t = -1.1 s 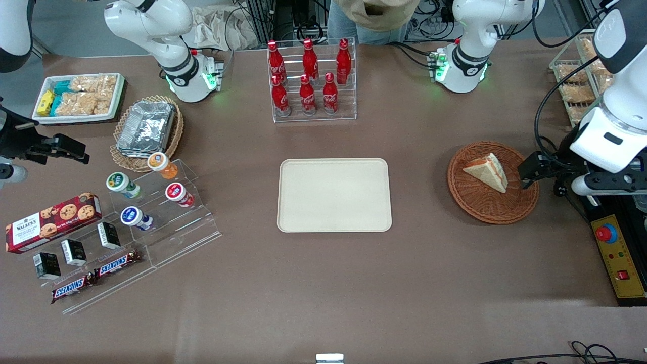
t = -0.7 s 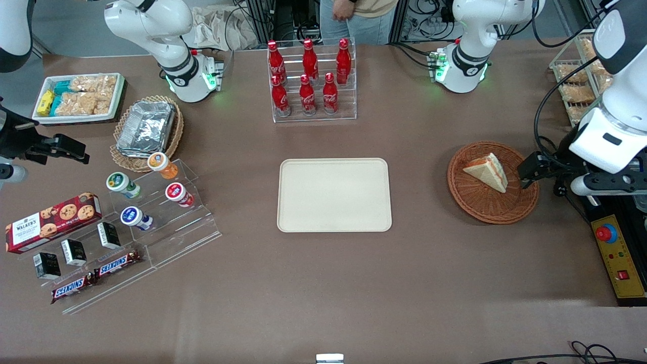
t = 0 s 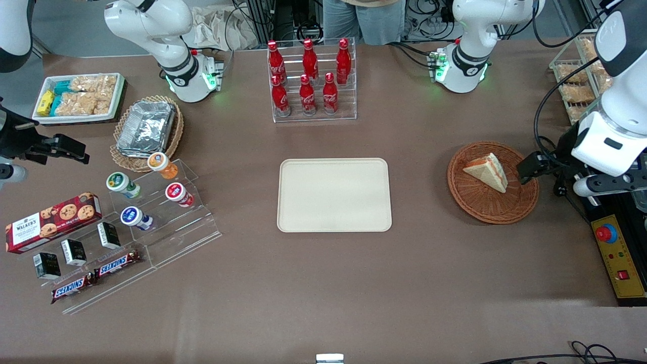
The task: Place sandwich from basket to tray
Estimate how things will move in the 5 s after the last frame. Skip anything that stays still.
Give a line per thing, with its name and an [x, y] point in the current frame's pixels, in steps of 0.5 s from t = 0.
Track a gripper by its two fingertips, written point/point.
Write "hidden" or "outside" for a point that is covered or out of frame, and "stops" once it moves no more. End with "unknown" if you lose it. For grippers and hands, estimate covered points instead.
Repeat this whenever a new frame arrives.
triangular sandwich: [487, 171] [487, 171] [487, 171] [487, 171] [487, 171] [487, 171] [490, 177] [507, 173] [480, 169] [429, 175] [403, 185]
gripper: [522, 181]/[562, 175] [537, 157]/[571, 141] [515, 160]/[537, 139] [506, 171]/[523, 150] [490, 175]/[504, 156] [481, 179]/[494, 161] [485, 181]/[490, 173] [500, 172]/[507, 167] [477, 163]/[486, 161] [424, 160]/[433, 160] [393, 171]/[402, 172]

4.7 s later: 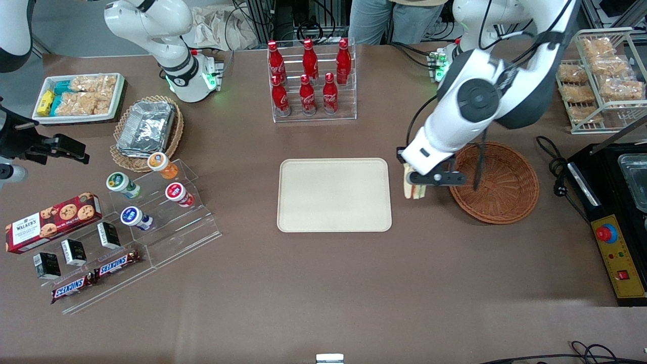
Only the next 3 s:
triangular sandwich: [413, 180] [395, 189] [380, 196] stops
gripper: [409, 165]/[418, 165] [384, 179]/[392, 179] [373, 187]/[381, 187] [366, 190]/[389, 191] [394, 200]/[426, 198] [451, 206]/[486, 201] [522, 195]/[559, 188]

